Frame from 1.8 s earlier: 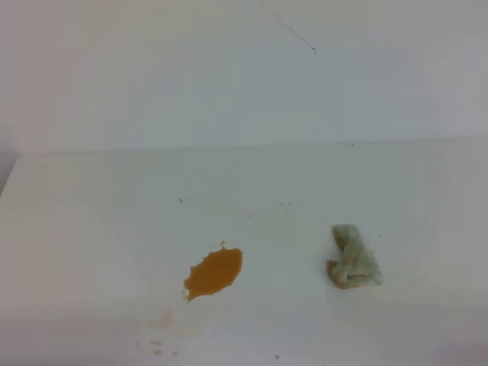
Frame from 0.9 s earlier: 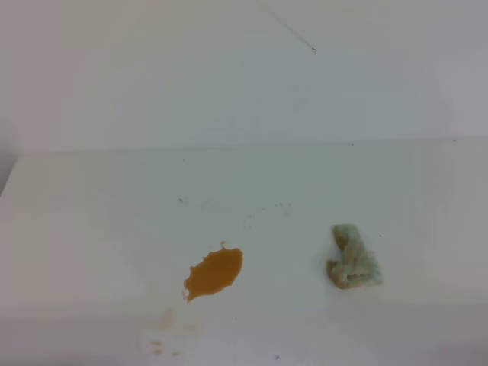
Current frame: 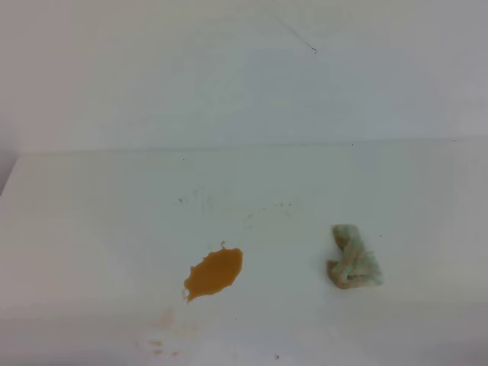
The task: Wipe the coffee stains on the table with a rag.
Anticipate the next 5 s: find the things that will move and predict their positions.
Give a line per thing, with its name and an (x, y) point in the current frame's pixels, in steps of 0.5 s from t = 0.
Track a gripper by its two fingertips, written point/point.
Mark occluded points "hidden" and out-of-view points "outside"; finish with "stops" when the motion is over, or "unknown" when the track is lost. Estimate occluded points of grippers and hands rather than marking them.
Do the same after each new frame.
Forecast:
green stained rag: (354, 260) (354, 260) (354, 260) (354, 260) (354, 260) (354, 260) (354, 260) (354, 260) (356, 259) (354, 222) (269, 207)
robot's right gripper: outside outside outside outside outside outside (442, 197)/(459, 191) (358, 229)/(394, 214) (349, 255)/(379, 242) (351, 215)/(355, 213) (275, 182)/(277, 180)

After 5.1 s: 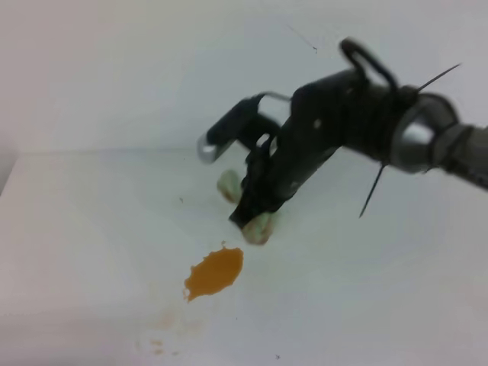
green stained rag: (249, 208) (247, 252) (239, 258) (226, 268) (218, 273) (228, 261) (239, 249) (212, 271) (185, 293) (220, 248) (260, 204)
robot's right gripper: (262, 197)/(264, 195) (243, 251)/(245, 249) (231, 261)/(233, 259) (213, 270)/(215, 268) (190, 287)/(193, 284) (200, 290)/(202, 287) (230, 263)/(232, 261) (185, 263)/(187, 260) (167, 296)/(169, 293) (235, 246)/(237, 244) (260, 165)/(262, 163)

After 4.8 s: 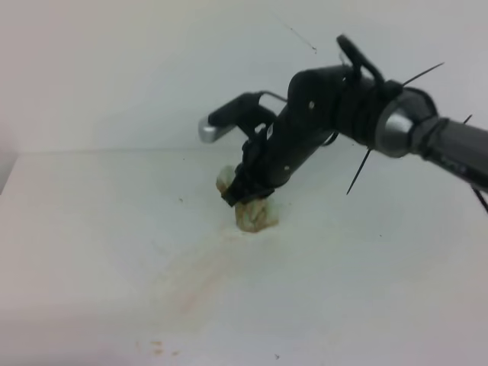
green stained rag: (246, 201) (287, 212) (328, 223) (339, 238) (335, 250) stops
robot's right gripper: (250, 194)/(252, 192) (310, 154)/(313, 152) (340, 209)/(344, 208) (326, 195)/(368, 180) (463, 91)/(480, 82) outside outside outside outside outside outside

